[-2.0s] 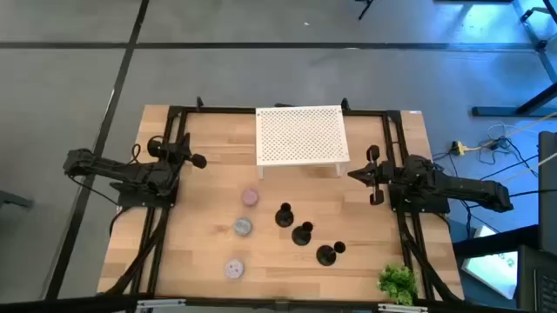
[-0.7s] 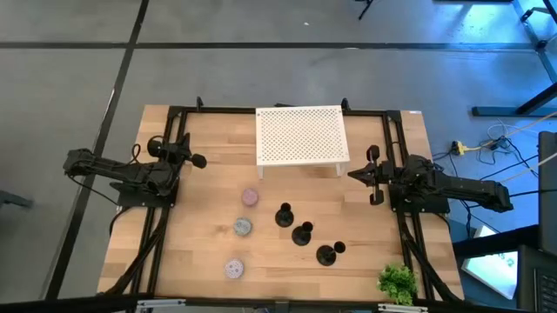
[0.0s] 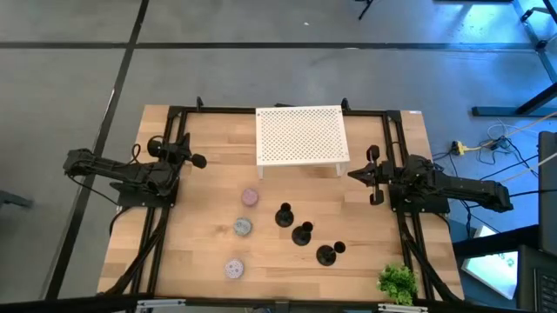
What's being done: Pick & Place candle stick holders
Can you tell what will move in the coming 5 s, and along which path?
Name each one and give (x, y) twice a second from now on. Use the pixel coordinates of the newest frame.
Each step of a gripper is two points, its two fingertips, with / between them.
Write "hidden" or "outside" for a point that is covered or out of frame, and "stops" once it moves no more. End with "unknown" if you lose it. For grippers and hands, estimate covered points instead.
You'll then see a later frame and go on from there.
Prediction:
robot's left gripper: (189, 133)/(189, 133) (189, 133)/(189, 133) (189, 133)/(189, 133) (204, 129)/(204, 129) (190, 145)/(190, 145) (226, 158)/(226, 158) (237, 168)/(237, 168) (248, 187)/(248, 187) (248, 191)/(248, 191) (261, 182)/(261, 183) (276, 177)/(276, 177)

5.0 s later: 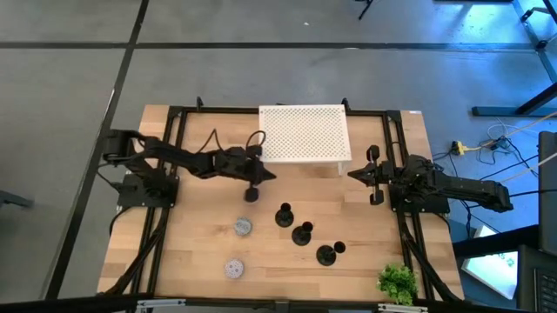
robot's left gripper: (276, 177)/(276, 177) (276, 174)/(276, 174) (254, 205)/(254, 206) (241, 226)/(241, 226) (241, 227)/(240, 227) (252, 211)/(252, 211) (257, 196)/(257, 196) (258, 204)/(258, 205) (259, 196)/(258, 196) stops
robot's right gripper: (348, 174)/(348, 174) (348, 174)/(348, 174) (348, 174)/(348, 174) (348, 174)/(348, 174) (348, 174)/(348, 174) (348, 174)/(348, 174) (348, 174)/(348, 174) (348, 174)/(348, 174) (348, 174)/(348, 174) (350, 172)/(350, 172) (407, 153)/(407, 153)

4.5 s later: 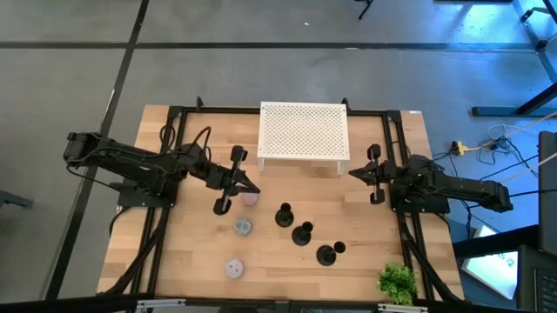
tall black candlestick holder: (330, 253) (330, 253) (330, 253) (330, 253) (330, 253) (330, 253) (330, 253) (330, 253) (330, 253) (330, 250) (329, 241)
robot's right gripper: (350, 172)/(350, 172) (407, 153)/(407, 153) (386, 146)/(386, 146) (366, 161)/(365, 157) (354, 186)/(348, 176) (351, 210)/(344, 201) (348, 229)/(344, 220) (343, 250)/(340, 240) (328, 258)/(327, 247) (327, 250)/(327, 244) (325, 244)/(325, 243)

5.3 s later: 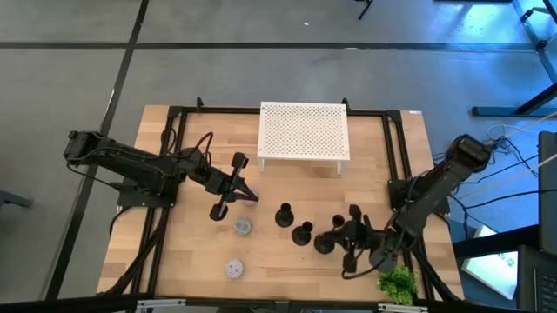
tall black candlestick holder: (329, 237) (334, 195) (339, 154) (332, 139) (324, 124) (324, 110) (336, 90) (343, 58) (341, 73) (339, 88) (339, 95)
robot's left gripper: (258, 200)/(258, 200) (258, 200)/(258, 200) (258, 200)/(258, 201) (258, 200)/(258, 201) (260, 198)/(260, 198) (267, 167)/(267, 168) (268, 155)/(268, 155) (268, 161)/(268, 161) (268, 170)/(268, 171) stops
robot's right gripper: (325, 234)/(325, 233) (329, 196)/(329, 196) (337, 149)/(338, 148) (331, 114)/(332, 114) (312, 116)/(313, 115) (313, 119)/(314, 118) (336, 89)/(336, 89) (335, 51)/(336, 51) (320, 88)/(320, 87) (335, 97)/(335, 96) (340, 92)/(341, 91)

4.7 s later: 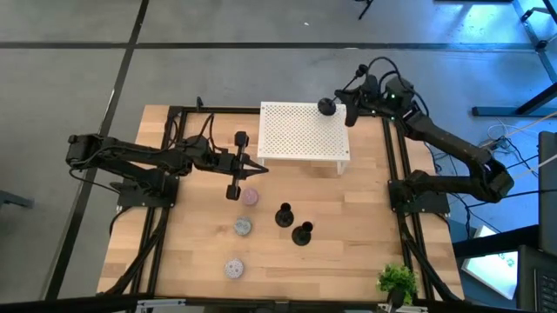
robot's right gripper: (336, 91)/(336, 91) (340, 92)/(340, 91) (337, 97)/(338, 97) (335, 100)/(335, 100) (332, 98)/(332, 97) (333, 98)/(334, 97) (333, 99)/(334, 97) (332, 101)/(335, 97) (331, 105)/(337, 98) (337, 105)/(343, 98) (355, 116)/(362, 110)

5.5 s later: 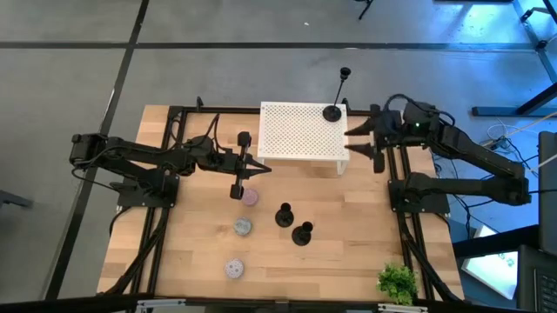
robot's left gripper: (271, 170)/(271, 170) (269, 187)/(269, 188) (267, 207)/(267, 207) (261, 238)/(261, 238) (245, 235)/(245, 235) (238, 242)/(238, 242) (237, 236)/(239, 242) (237, 231)/(242, 246) (241, 220)/(248, 234) (243, 217)/(250, 230) (240, 222)/(246, 235)
robot's right gripper: (345, 147)/(344, 135) (339, 164)/(336, 152) (336, 190)/(332, 177) (331, 225)/(325, 211) (324, 245)/(319, 231) (320, 250)/(315, 236) stops

